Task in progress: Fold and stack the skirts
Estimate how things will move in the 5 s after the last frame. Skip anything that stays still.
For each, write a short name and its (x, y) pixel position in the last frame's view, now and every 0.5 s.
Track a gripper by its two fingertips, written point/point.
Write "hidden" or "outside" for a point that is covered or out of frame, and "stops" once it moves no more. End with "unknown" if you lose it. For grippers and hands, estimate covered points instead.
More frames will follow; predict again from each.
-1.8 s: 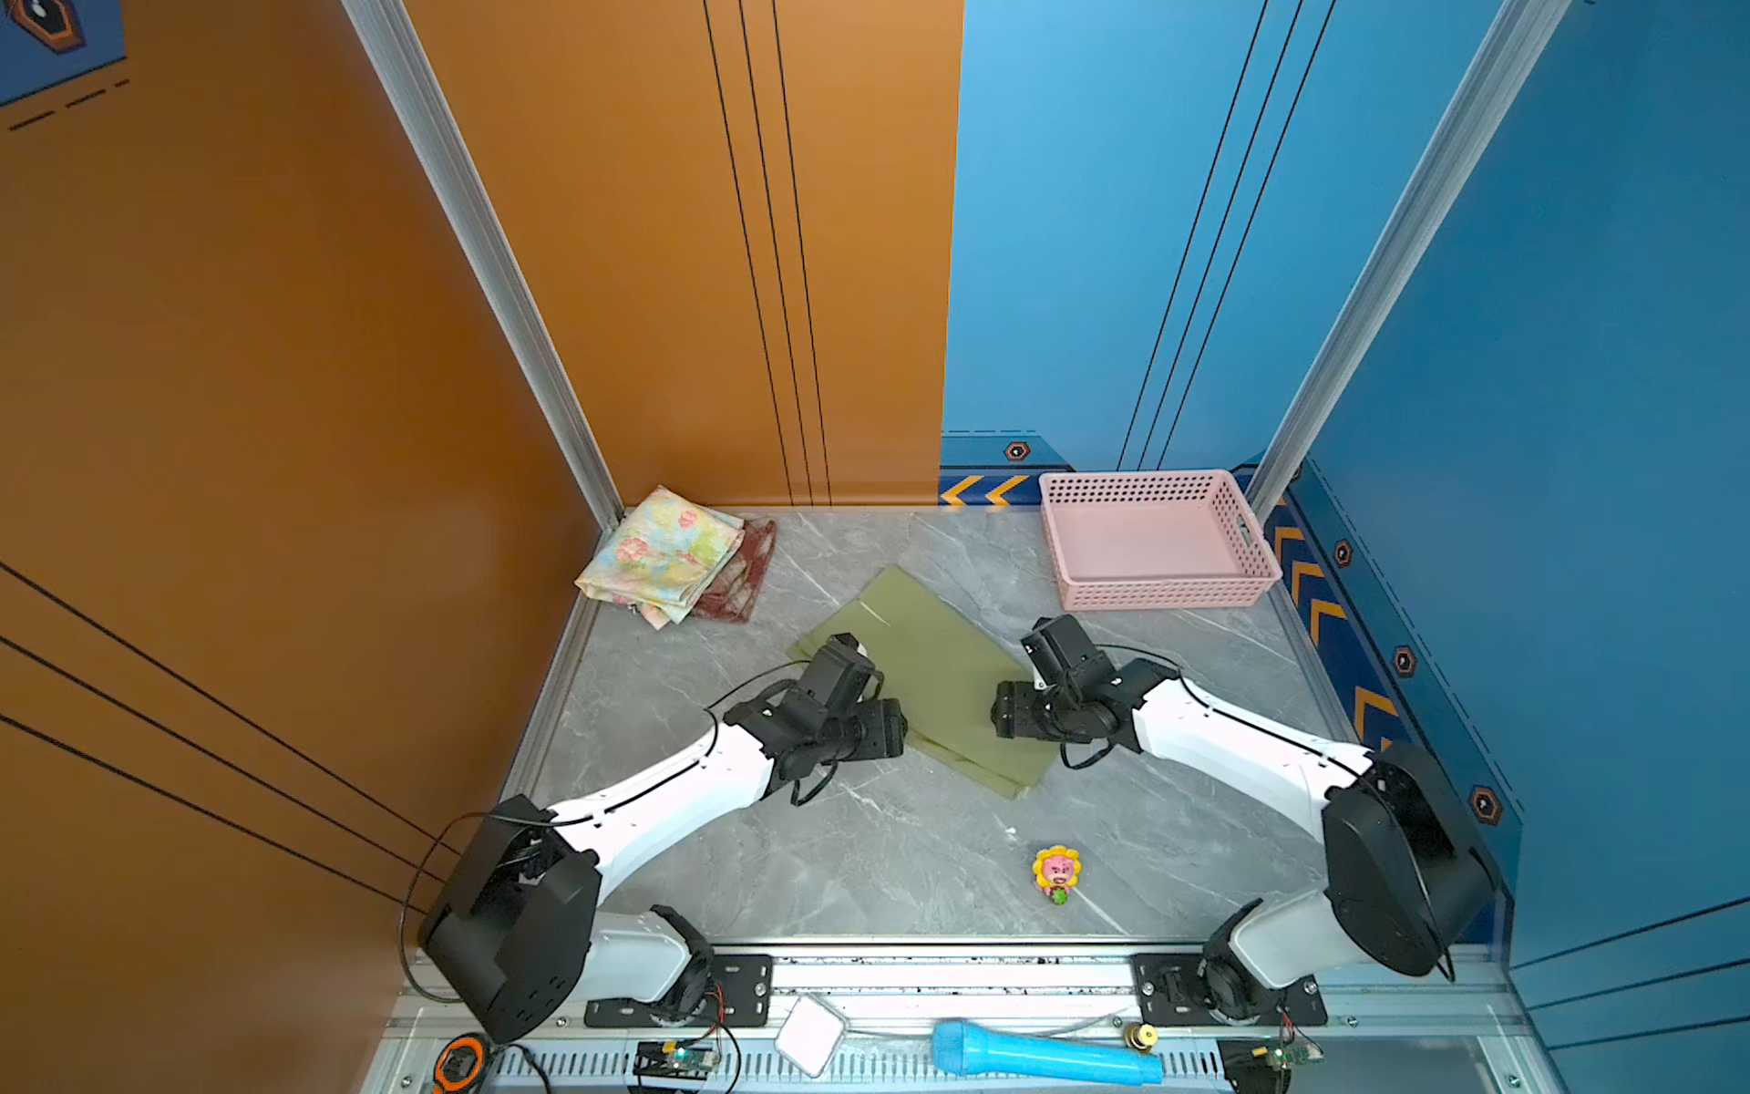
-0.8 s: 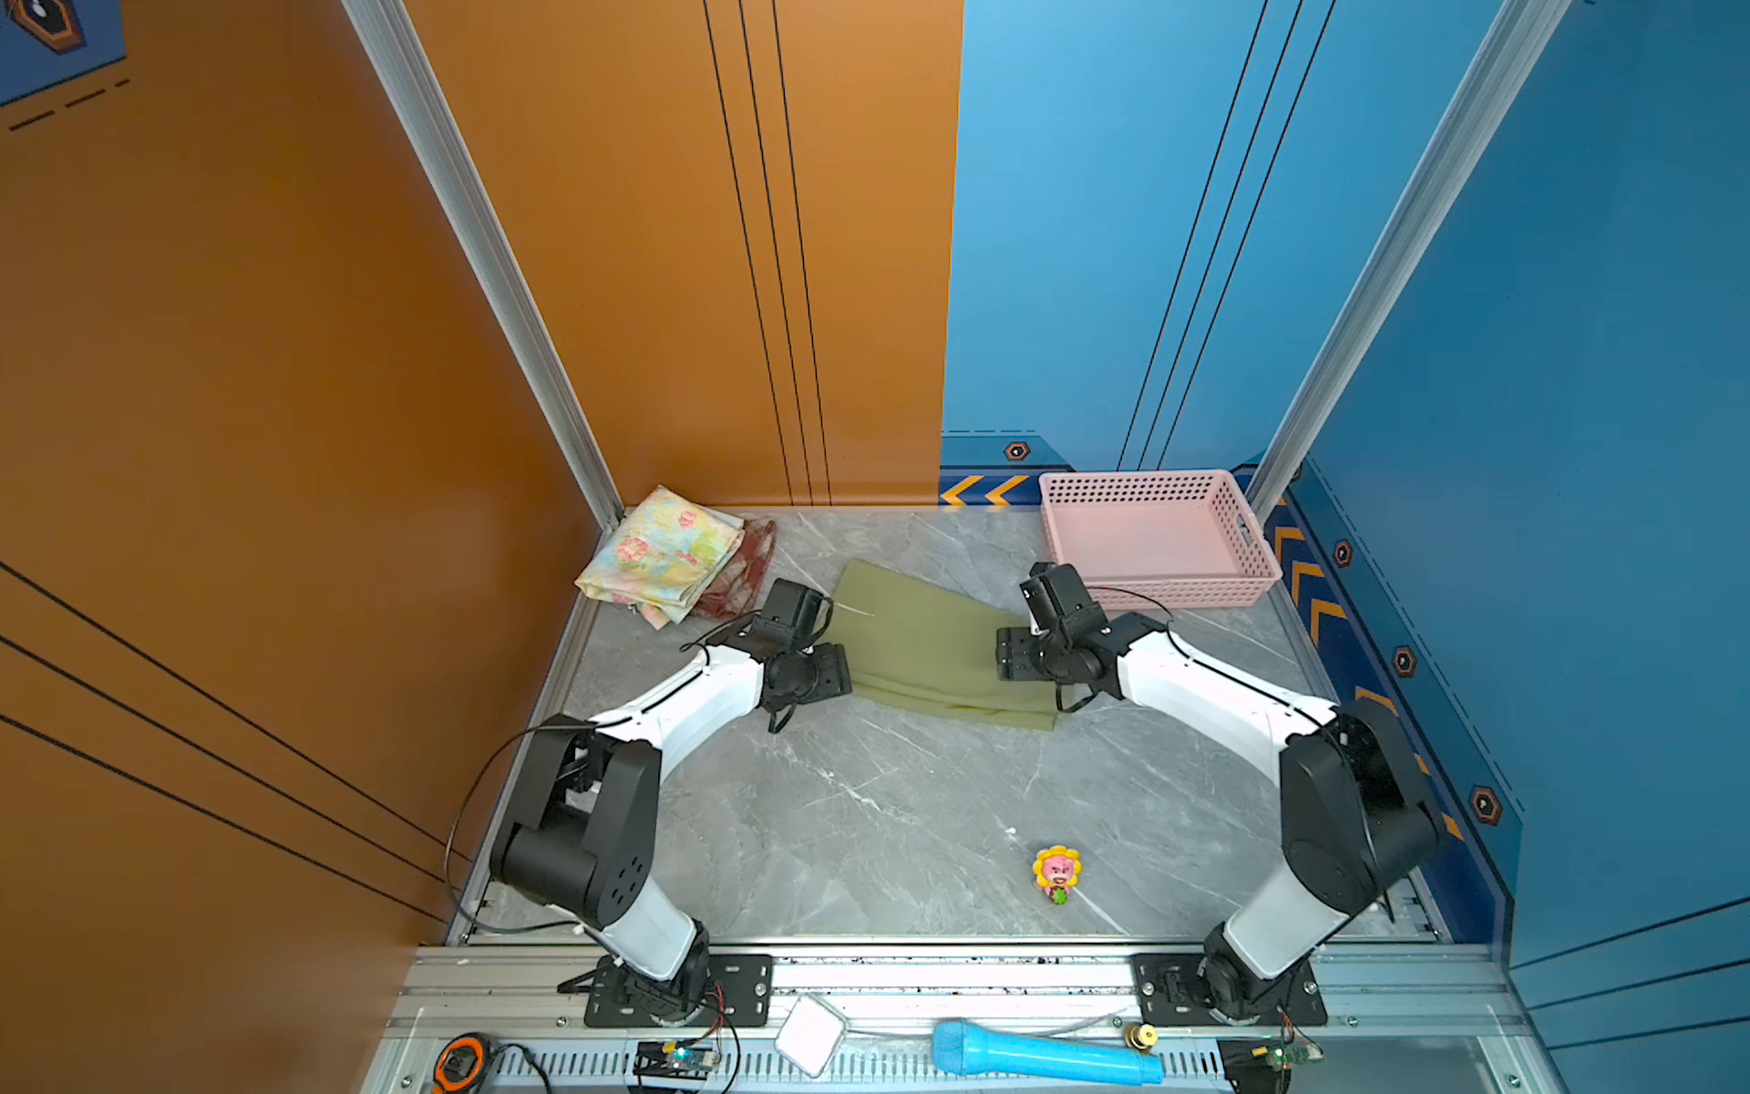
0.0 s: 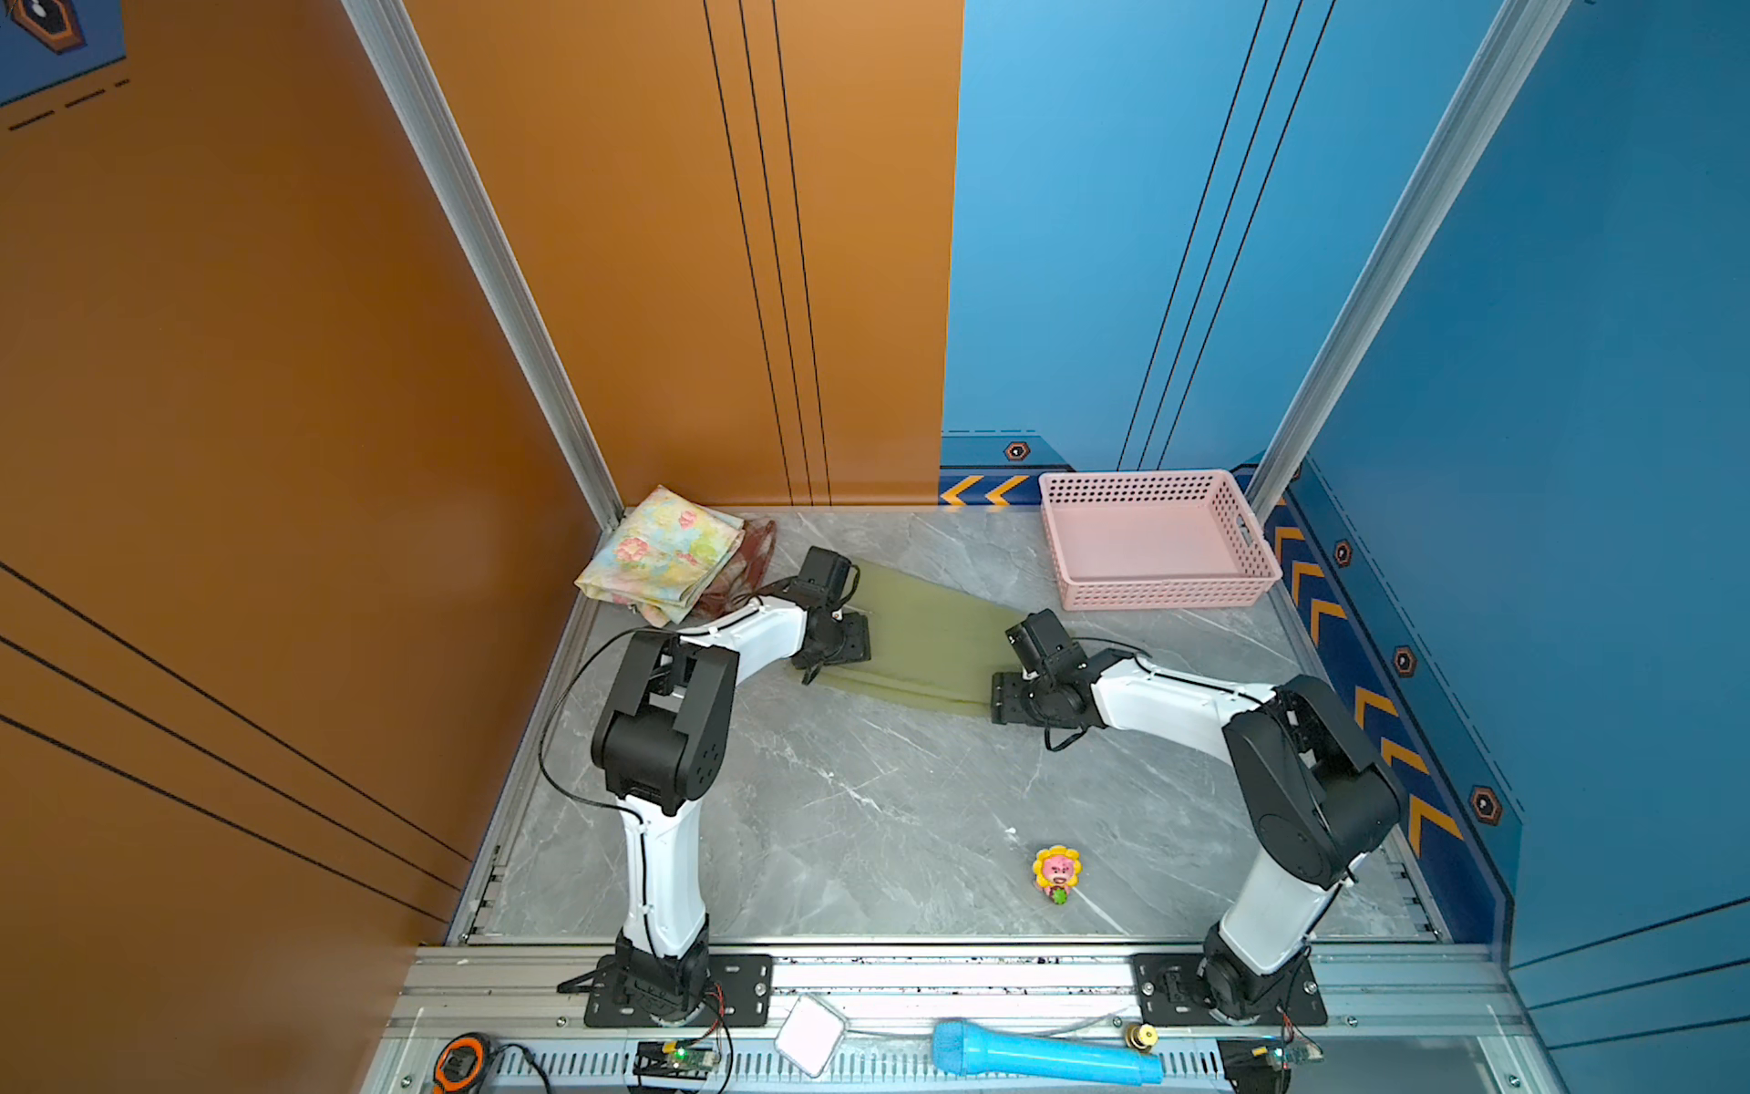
robot's left gripper: (825, 654)/(864, 648) (850, 679)/(890, 676) (865, 715)/(907, 716) (978, 666)/(1016, 688) (1022, 676)/(1055, 704) (1034, 681)/(1058, 702) (1038, 688)/(1051, 700) stops
robot's right gripper: (994, 704)/(1040, 708) (1036, 672)/(1080, 679) (1069, 673)/(1109, 685) (1116, 704)/(1133, 717) (1109, 701)/(1118, 711) (1100, 705)/(1108, 715) (1087, 693)/(1096, 706) stops

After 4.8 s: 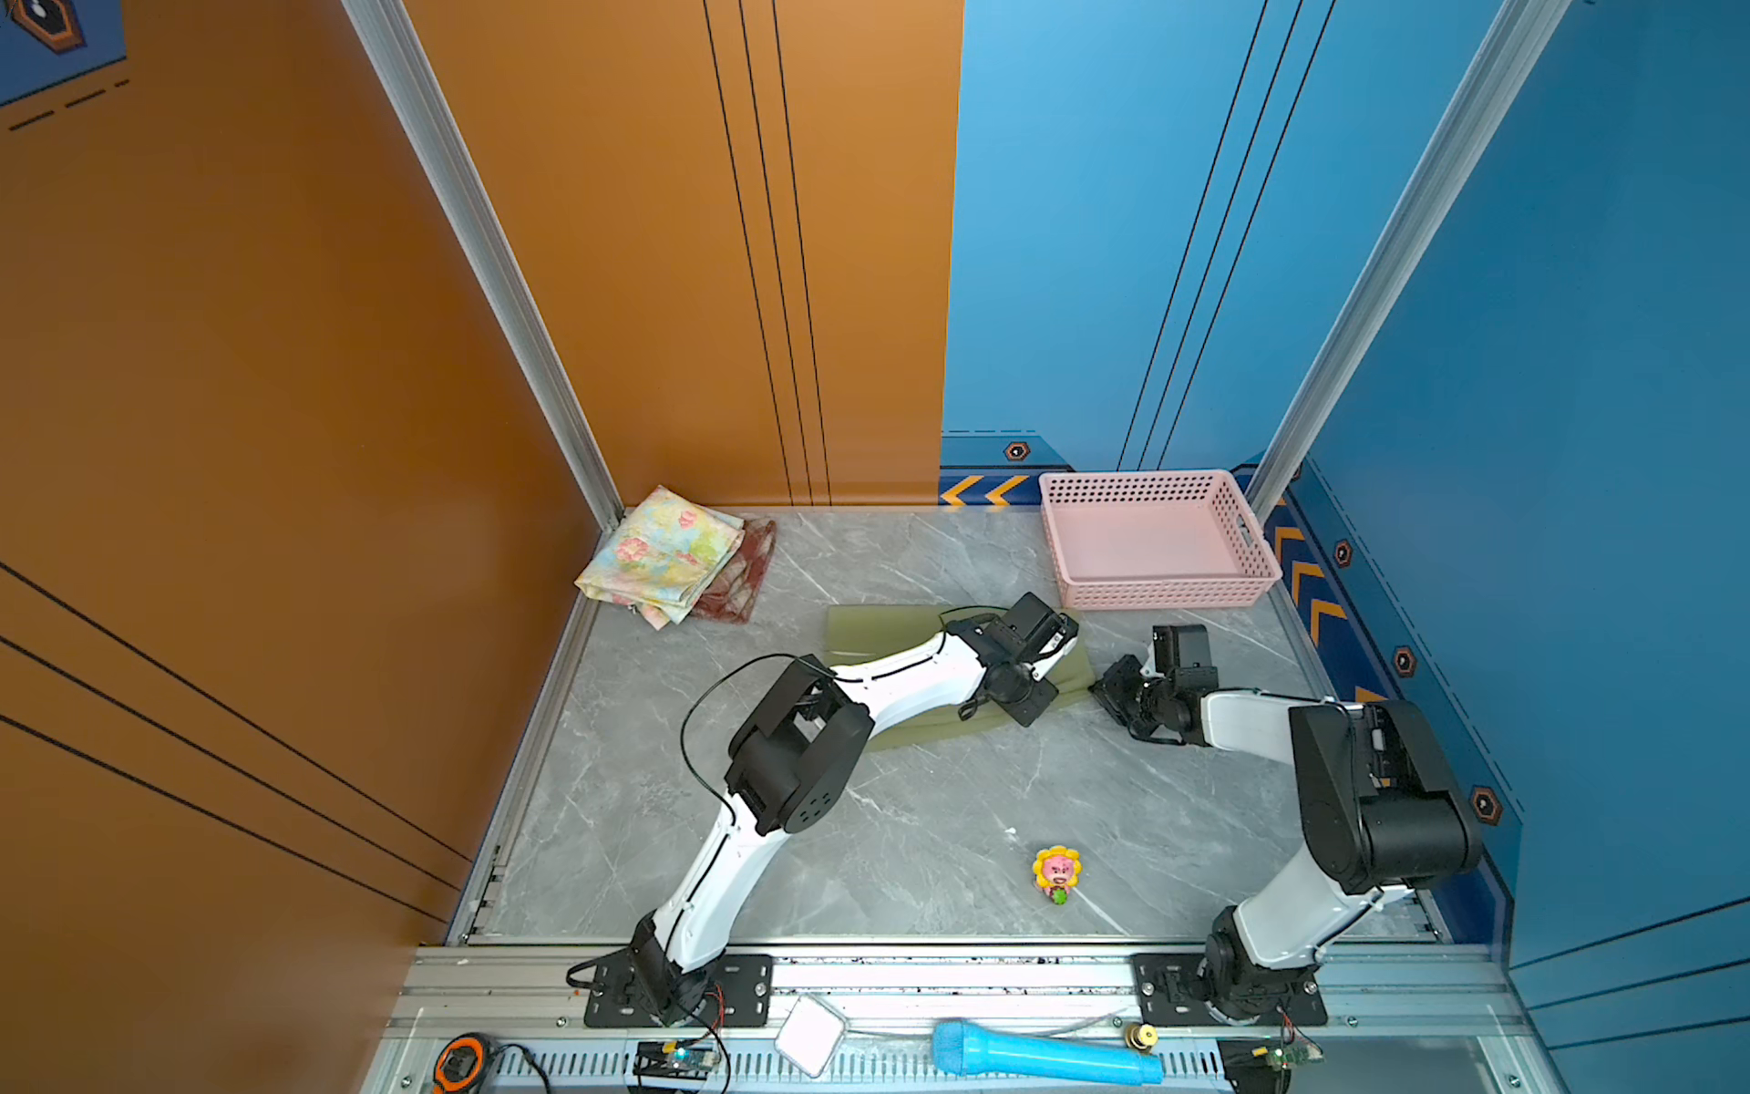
robot's left gripper: (1032, 697)/(1033, 698) (1020, 686)/(1051, 710) (891, 678)/(932, 685) (817, 735)/(851, 729) (819, 760)/(841, 754) (828, 746)/(837, 743) (831, 745)/(837, 743) (835, 744)/(836, 744) (826, 751)/(827, 751) stops
robot's right gripper: (1092, 688)/(1096, 694) (1105, 679)/(1121, 699) (1094, 679)/(1117, 698) (1005, 663)/(1033, 665) (900, 706)/(925, 693) (873, 720)/(896, 703) (857, 725)/(880, 706) (858, 724)/(868, 715) (859, 717)/(859, 717) stops

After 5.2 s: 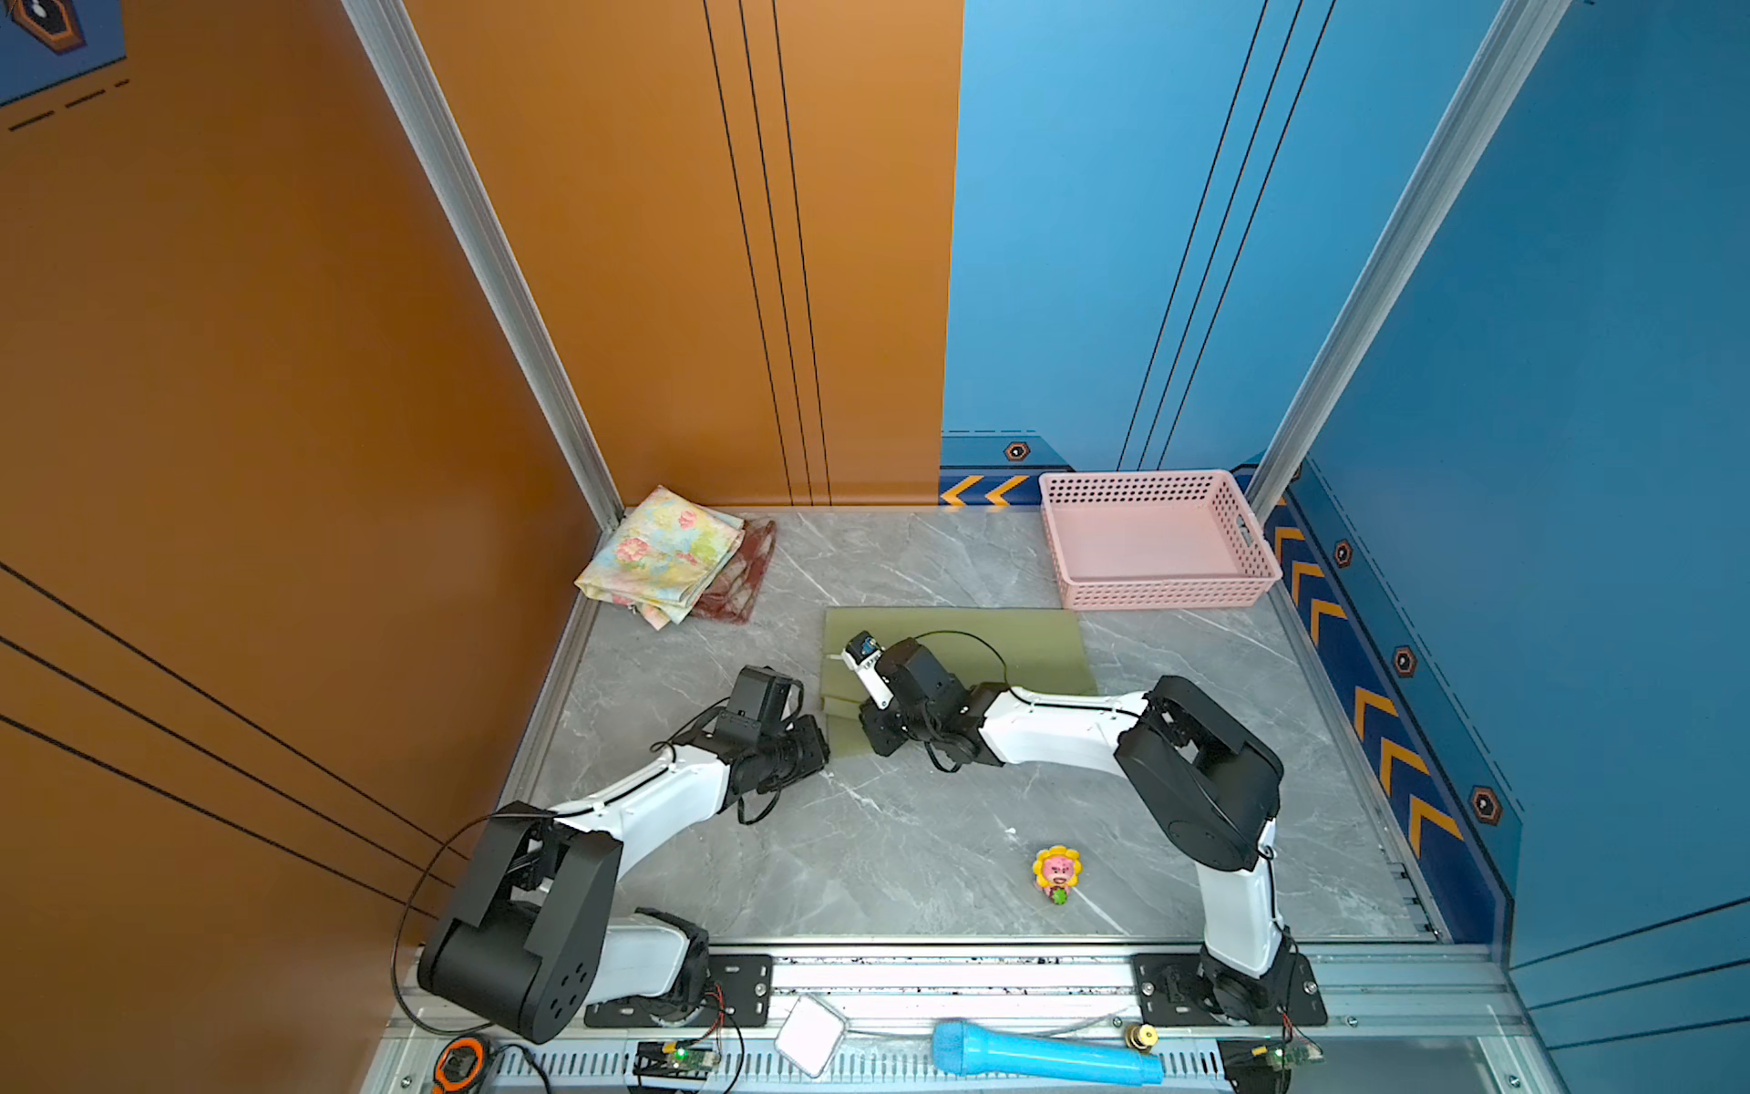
olive green skirt: (951, 670) (951, 670) (951, 670) (951, 672) (943, 676) (929, 684) stops
robot's left gripper: (818, 755)/(827, 751) (827, 758)/(840, 751) (840, 749)/(841, 748) (834, 749)/(835, 749) (815, 752)/(816, 752) (797, 760)/(798, 760) (757, 781)/(794, 757) (766, 720)/(815, 700) (779, 729)/(820, 719) (798, 715)/(804, 714) (807, 707)/(810, 707)
robot's right gripper: (863, 709)/(864, 708) (864, 709)/(864, 709) (868, 713)/(868, 712) (874, 713)/(874, 713) (861, 737)/(863, 735) (895, 700)/(930, 682) (1039, 672)/(1085, 685) (1042, 684)/(1076, 705) (1039, 690)/(1053, 699) (1047, 692)/(1048, 692) (1038, 661)/(1038, 661)

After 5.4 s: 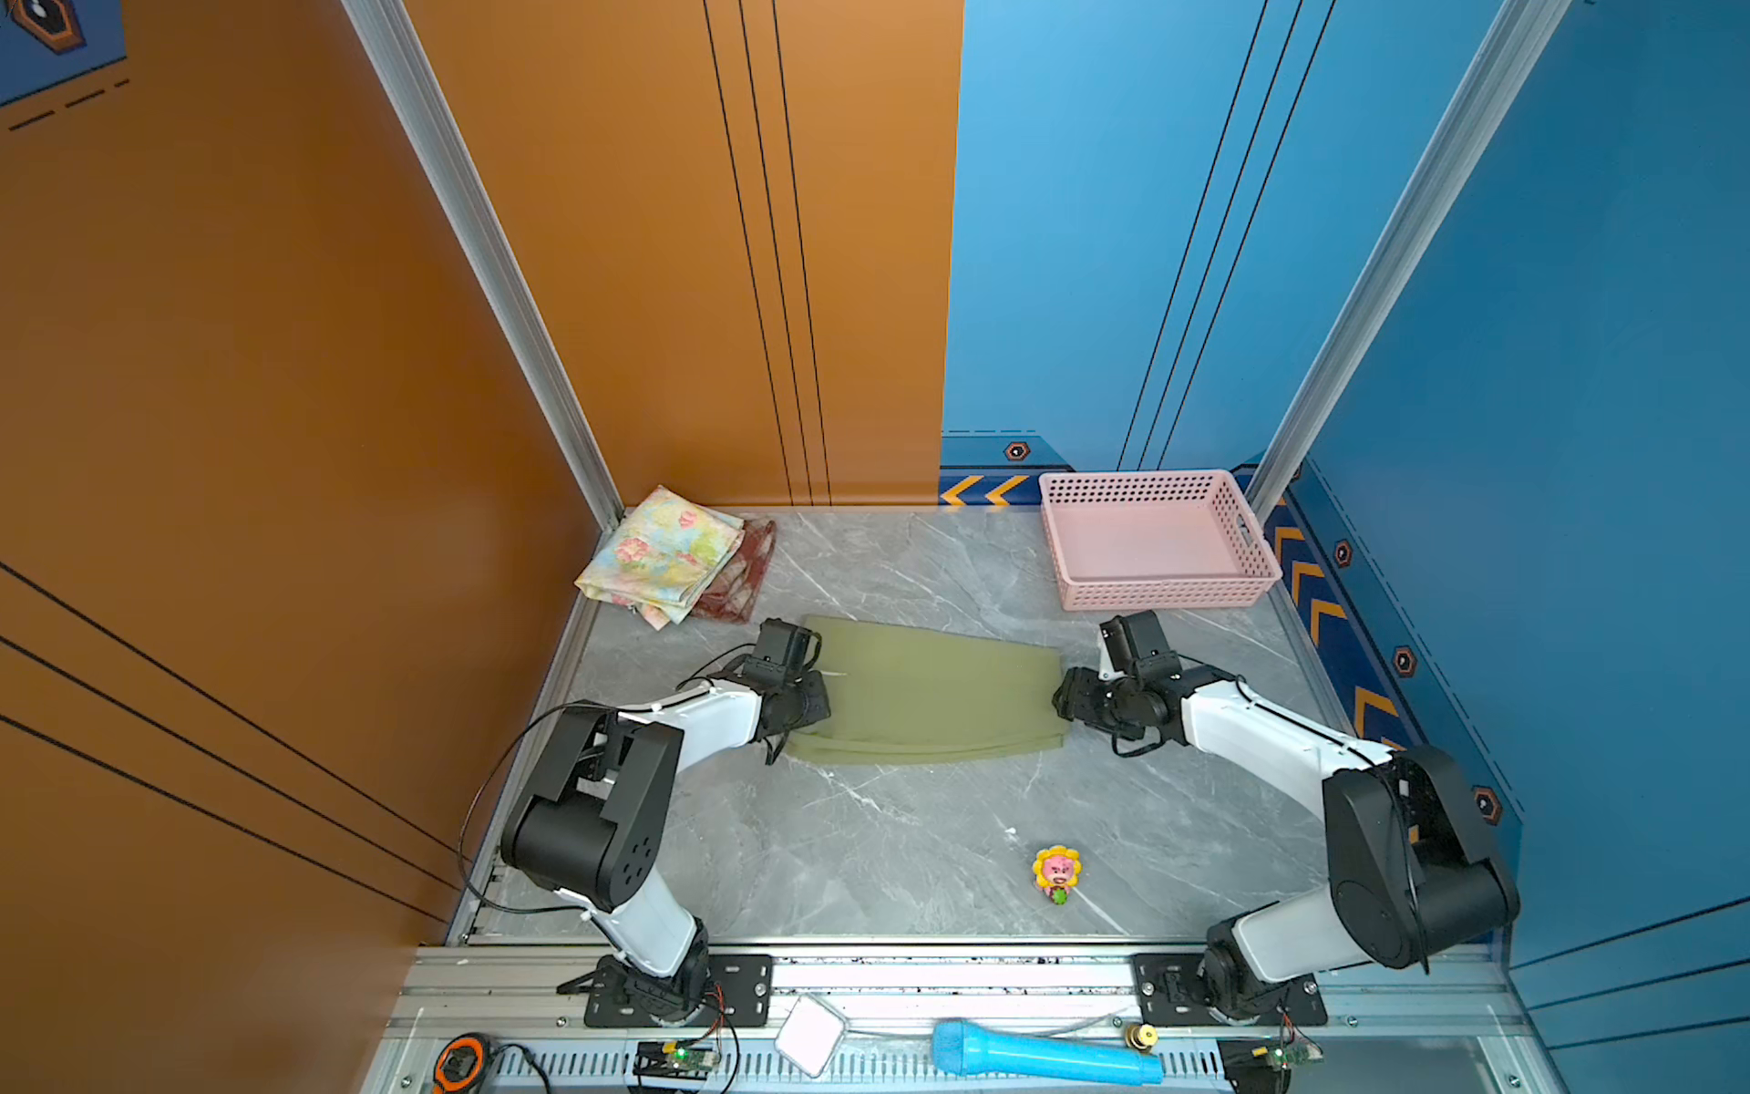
robot's left gripper: (809, 707)/(812, 706) (809, 707)/(812, 706) (813, 703)/(816, 702) (819, 700)/(822, 699) (830, 697)/(833, 697) (834, 702)/(836, 701) (858, 726)/(861, 725) (829, 733)/(846, 725) (839, 729)/(847, 725) stops
robot's right gripper: (1055, 700)/(1091, 713) (1045, 702)/(1073, 715) (1035, 713)/(1036, 713) (1012, 665)/(1013, 665) (905, 664)/(916, 664) (907, 616)/(944, 627) (922, 665)/(965, 659) (886, 736)/(925, 717) (882, 754)/(909, 737) (899, 737)/(901, 736) (891, 698)/(893, 697)

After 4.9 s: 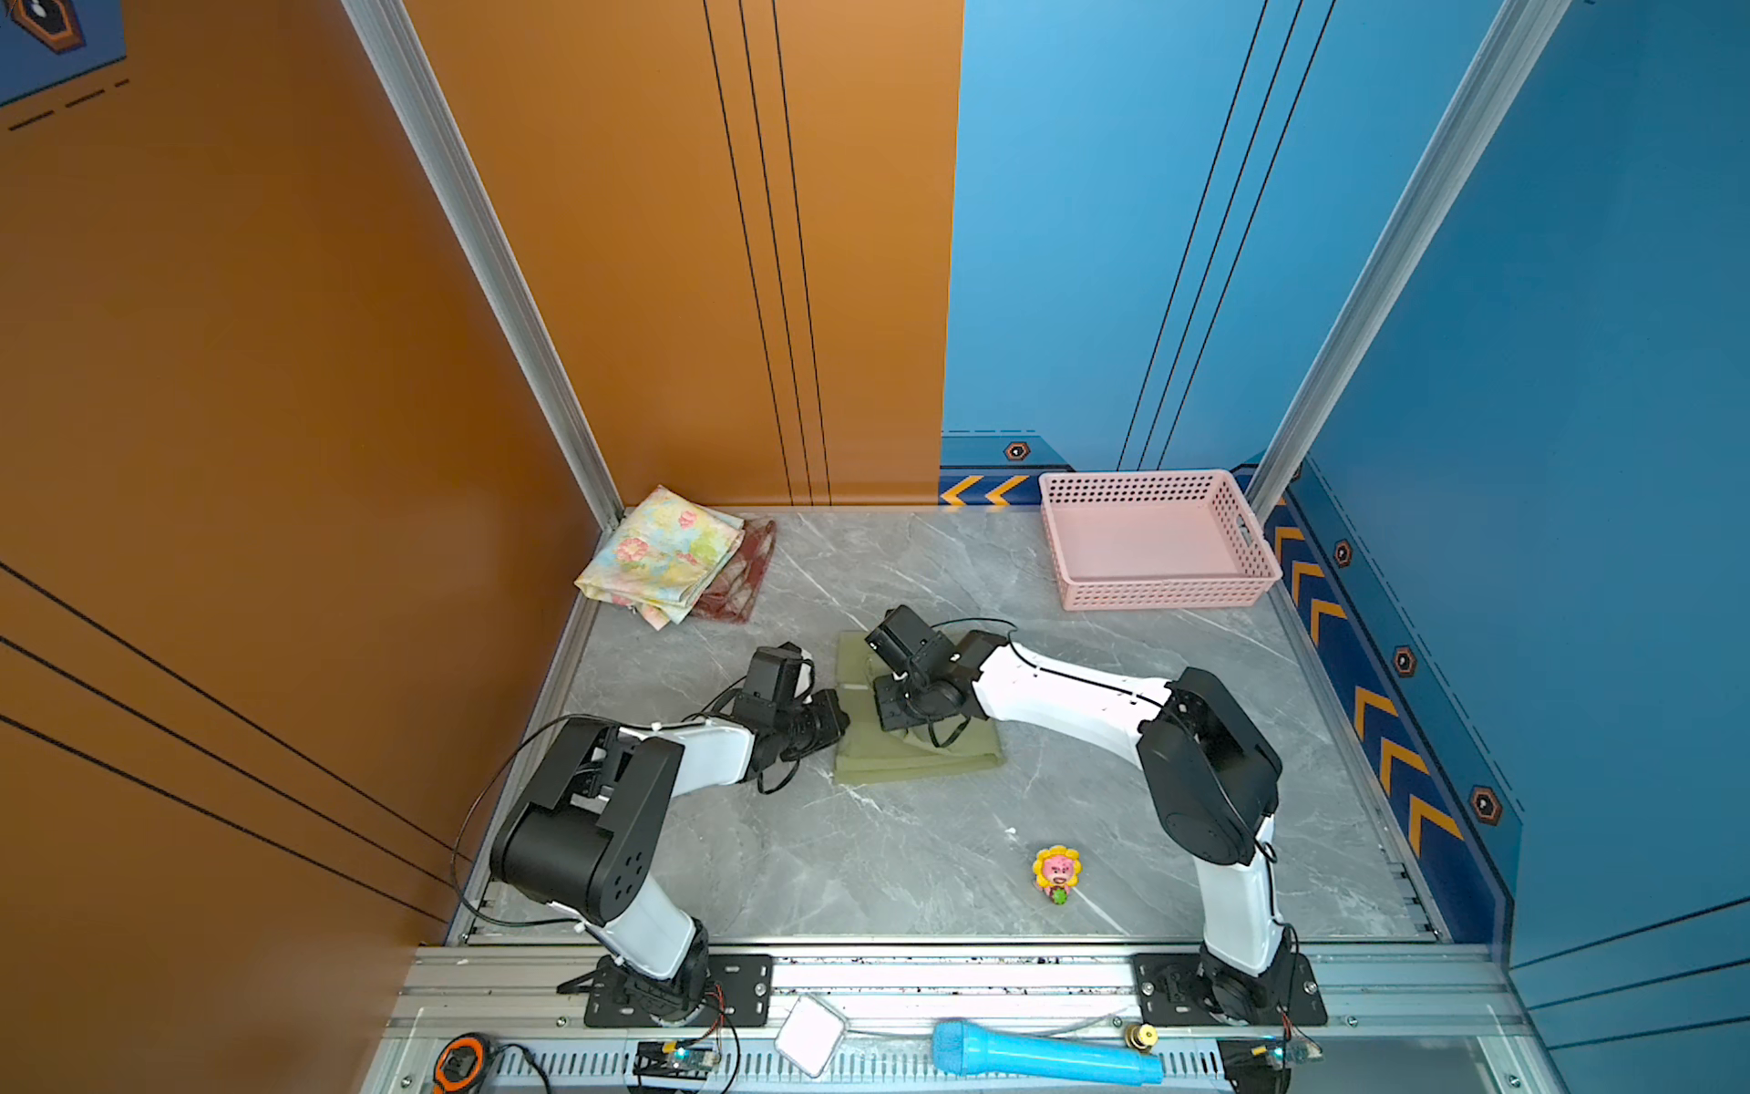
robot's left gripper: (847, 723)/(848, 722) (848, 721)/(849, 720) (848, 720)/(850, 720) (847, 721)/(848, 720) (805, 734)/(828, 721) (812, 707)/(839, 695) (864, 735)/(877, 733) stops
robot's right gripper: (893, 707)/(895, 706) (871, 680)/(872, 680) (862, 703)/(864, 703) (839, 691)/(860, 699) (871, 672)/(895, 684) (906, 647)/(931, 655) (928, 677)/(953, 682) (946, 712)/(962, 713) (937, 689)/(947, 689) (948, 736)/(955, 735) (930, 650)/(937, 651)

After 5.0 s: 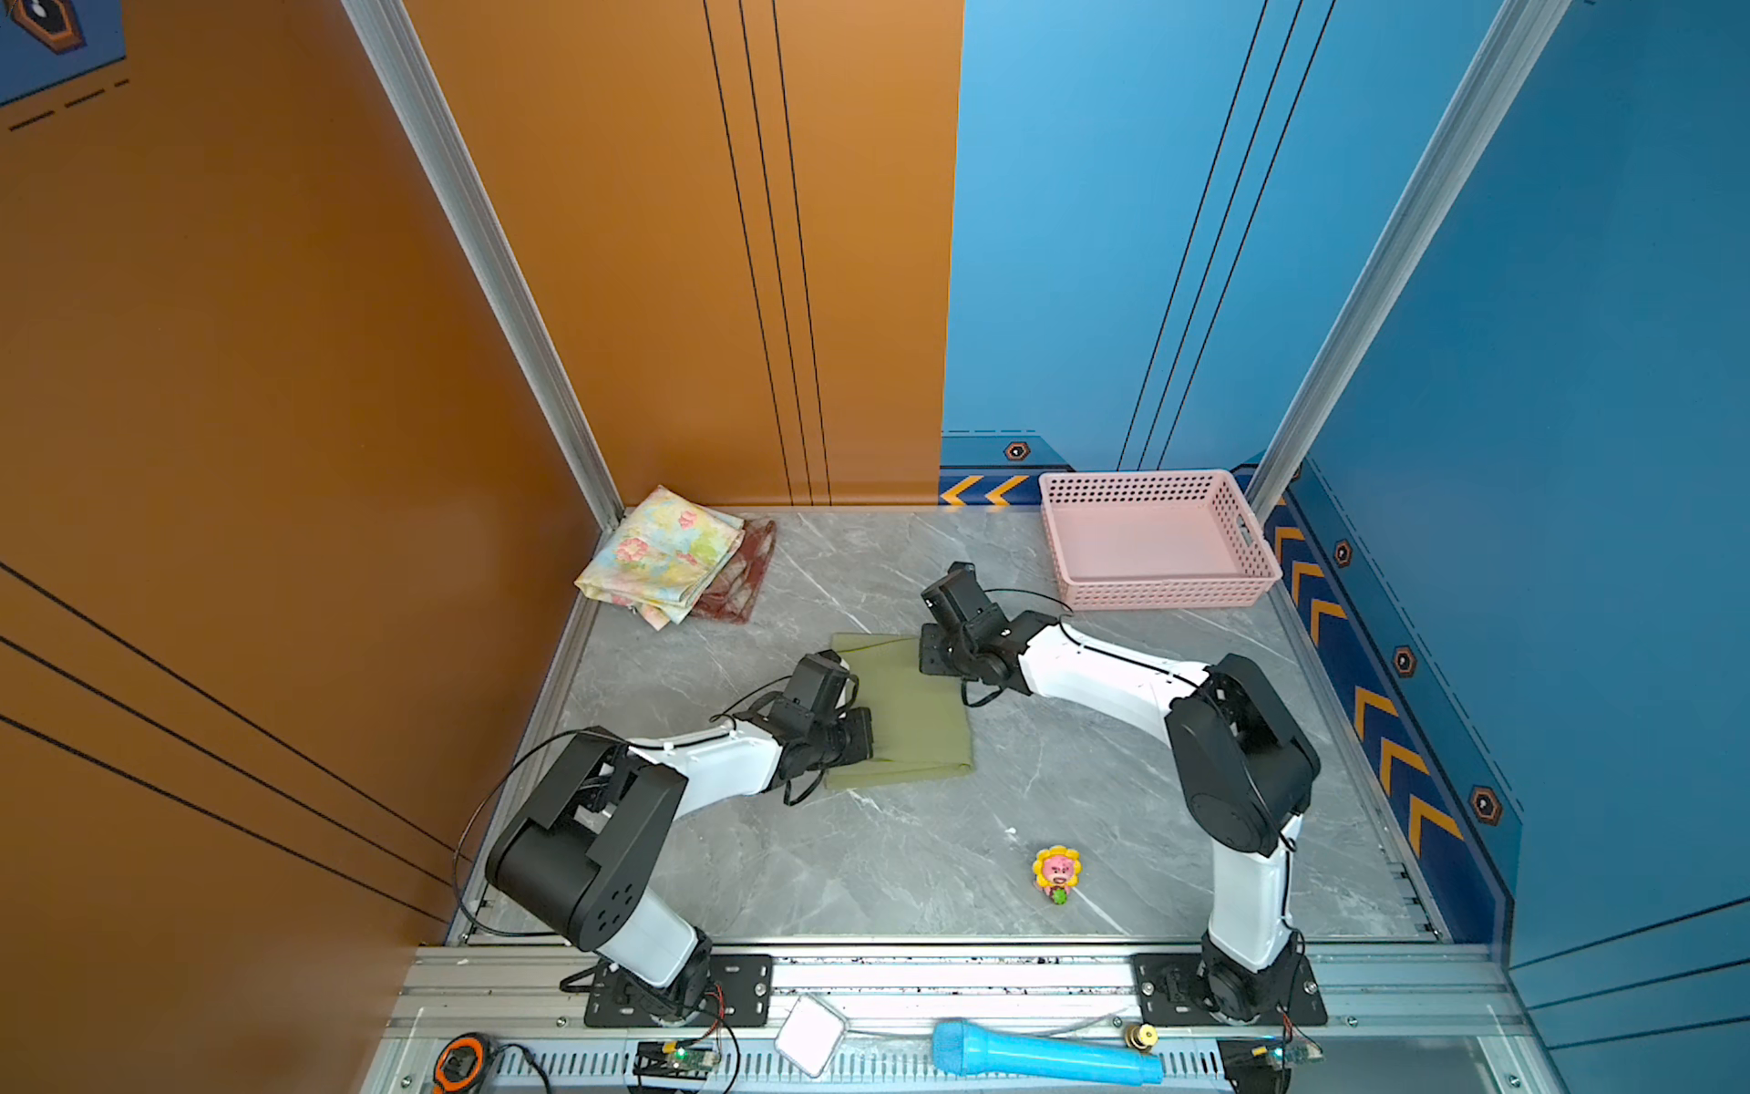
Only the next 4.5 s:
olive green skirt: (897, 711) (894, 708) (889, 708) (889, 708) (889, 708) (894, 707) (903, 703) (899, 697) (872, 646) (846, 558)
robot's left gripper: (866, 740)/(867, 740) (868, 736)/(869, 736) (834, 714)/(872, 704) (798, 715)/(843, 697) (822, 712)/(864, 698) (835, 710)/(872, 696) (857, 704)/(880, 694) (865, 702)/(867, 700) (848, 616)/(850, 614) (811, 513)/(813, 510)
robot's right gripper: (932, 650)/(939, 651) (931, 645)/(945, 646) (964, 651)/(996, 655) (949, 703)/(982, 705) (948, 712)/(977, 715) (943, 705)/(965, 708) (941, 697)/(962, 701) (953, 688)/(981, 693) (981, 633)/(1013, 641) (986, 634)/(1019, 641)

